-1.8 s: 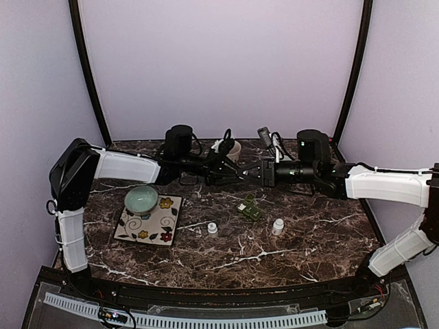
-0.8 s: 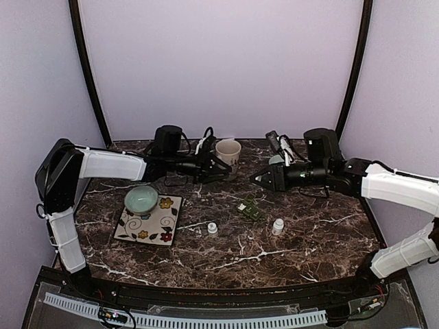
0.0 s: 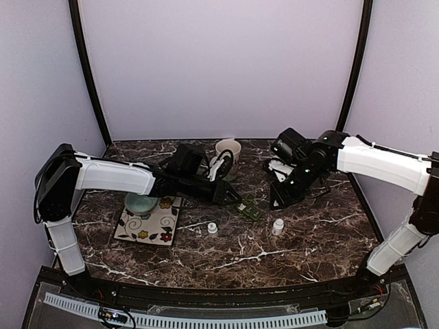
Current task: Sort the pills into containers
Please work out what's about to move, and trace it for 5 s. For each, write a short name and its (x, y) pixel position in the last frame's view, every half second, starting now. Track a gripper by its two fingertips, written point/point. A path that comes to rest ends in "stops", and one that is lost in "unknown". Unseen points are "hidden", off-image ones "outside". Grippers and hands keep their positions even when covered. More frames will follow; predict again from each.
robot's left gripper: (235, 200)/(240, 200) (239, 204)/(245, 205) (237, 209)/(242, 210) stops
robot's right gripper: (272, 207)/(280, 204) (278, 216)/(286, 213) (278, 222)/(285, 218) (278, 222)/(285, 218) (278, 223)/(285, 219) (277, 224)/(284, 220) stops

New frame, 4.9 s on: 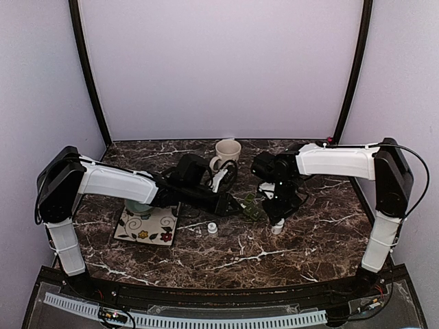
white pill bottle: (278, 228) (278, 228) (278, 228) (278, 228) (278, 228) (278, 228) (278, 228) (276, 224) (273, 220) (270, 214) (260, 199)
white bottle cap: (279, 222) (279, 222) (279, 222) (279, 222) hidden hidden hidden hidden hidden (271, 209) (263, 192)
robot's left gripper: (237, 209)/(242, 211) (236, 209)/(242, 211) (236, 210)/(242, 211) (235, 212)/(241, 214) (235, 212)/(241, 214) (235, 212)/(241, 214) (235, 213)/(241, 214) (237, 213)/(243, 214) (237, 213)/(243, 215) (237, 211)/(242, 212) (236, 201)/(239, 200)
robot's right gripper: (274, 223)/(284, 217) (273, 225)/(284, 219) (273, 225)/(284, 218) (272, 226)/(284, 220) (274, 227)/(284, 221) (274, 227)/(281, 223) (274, 227)/(281, 223) (274, 226)/(281, 223) (273, 225)/(280, 221) (267, 212)/(275, 208) (258, 195)/(266, 193)

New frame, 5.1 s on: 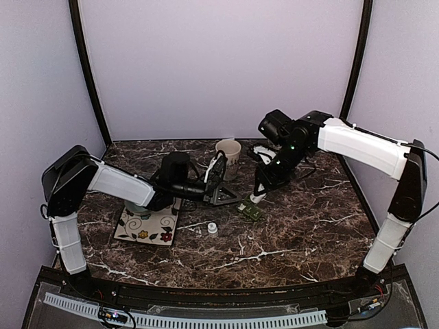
white pill bottle: (258, 195) (251, 187) (248, 185) (245, 184) (242, 185) (240, 187) (238, 187) (236, 179) (235, 173) (234, 170) (234, 168)
white bottle cap: (261, 188) (256, 180) (254, 177) (251, 175) (248, 176) (246, 179) (245, 178) (245, 171) (244, 164) (244, 160) (244, 159)
robot's left gripper: (238, 200)/(240, 199) (237, 195)/(237, 192) (237, 193)/(235, 190) (236, 192)/(234, 189) (236, 190)/(232, 186) (236, 191)/(233, 187) (236, 192)/(232, 187) (236, 186)/(232, 181) (235, 174)/(231, 170) (234, 170)/(230, 166) (234, 168)/(230, 164)
robot's right gripper: (257, 193)/(264, 191) (250, 186)/(258, 184) (247, 182)/(254, 182) (243, 182)/(250, 182) (239, 183)/(246, 183) (238, 185)/(244, 185) (236, 186)/(243, 187) (236, 180)/(241, 181) (234, 169)/(239, 171) (234, 164)/(239, 167) (234, 163)/(238, 166)

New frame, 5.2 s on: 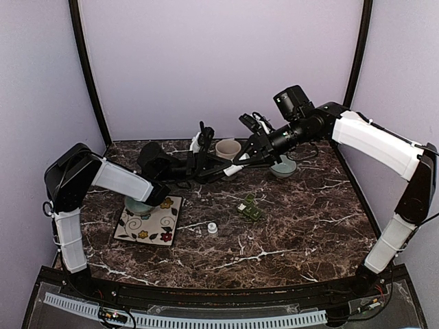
white pill bottle: (234, 168) (233, 168) (233, 169) (232, 170) (228, 171) (225, 172) (220, 173) (220, 175) stops
white bottle cap: (244, 159) (244, 159) (245, 166) (252, 222) (254, 238) (254, 237) (254, 237) hidden hidden hidden hidden
robot's left gripper: (234, 168)/(230, 164) (234, 168)/(230, 164) (234, 168)/(230, 164) (233, 167)/(230, 163) (225, 169)/(223, 165) (223, 172)/(220, 169) (218, 174)/(216, 171) (216, 178)/(214, 175) stops
robot's right gripper: (234, 163)/(238, 166) (235, 162)/(239, 165) (234, 161)/(240, 165) (234, 161)/(239, 165) (241, 161)/(249, 164) (256, 167)/(265, 168) (265, 227)/(276, 221) (257, 238)/(268, 231) (254, 242)/(266, 234) (252, 241)/(262, 234) (252, 242)/(260, 235)

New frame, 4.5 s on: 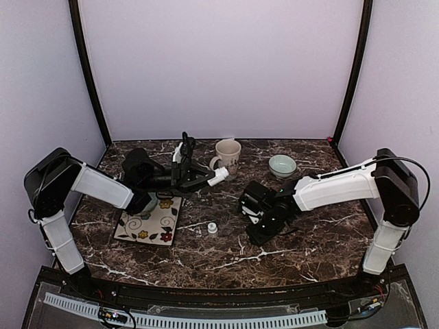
white pill bottle: (218, 177) (218, 177) (218, 177) (218, 178) (219, 174) (220, 170) (221, 167) (221, 166) (221, 165) (221, 163) (226, 161)
white bottle cap: hidden hidden hidden (253, 187) (245, 161) (242, 153) (235, 157) (231, 158) (230, 156) (230, 155) (233, 153)
robot's left gripper: (215, 177)/(213, 174) (215, 178)/(213, 175) (215, 178)/(213, 175) (215, 178)/(213, 175) (216, 175)/(213, 172) (219, 171)/(215, 167) (219, 168)/(216, 164) (220, 167)/(216, 163) (221, 166)/(217, 163) (221, 164)/(217, 161) (226, 162)/(224, 159)
robot's right gripper: (252, 241)/(262, 234) (252, 242)/(260, 236) (250, 238)/(255, 234) (253, 191)/(258, 190) (246, 165)/(249, 166) (242, 157)/(245, 159) (235, 162)/(238, 163) (233, 162)/(235, 163) (231, 161)/(233, 162) (230, 158)/(233, 160) (233, 156)/(237, 158)

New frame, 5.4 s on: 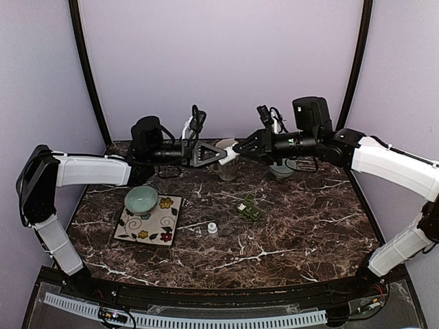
white pill bottle: (228, 156) (227, 147) (224, 152) (225, 158) (225, 159) (226, 152) (225, 152) (222, 152) (221, 151) (224, 144) (214, 136)
white bottle cap: (235, 147) (233, 139) (231, 142) (232, 148) (233, 150) (233, 143) (232, 144) hidden hidden (230, 136) (218, 130)
robot's left gripper: (227, 156)/(226, 155) (226, 148)/(226, 148) (226, 153)/(222, 151) (227, 160)/(222, 158) (227, 160)/(224, 159) (225, 150)/(226, 152) (224, 152)/(230, 158) (220, 150)/(229, 159) (219, 146)/(230, 155) (223, 145)/(234, 153) (206, 134)/(216, 140)
robot's right gripper: (234, 150)/(238, 153) (232, 140)/(235, 144) (233, 145)/(235, 148) (234, 153)/(236, 155) (233, 154)/(236, 156) (231, 145)/(234, 149) (229, 145)/(233, 150) (228, 146)/(232, 151) (225, 143)/(232, 151) (225, 147)/(234, 156) (244, 148)/(253, 154)

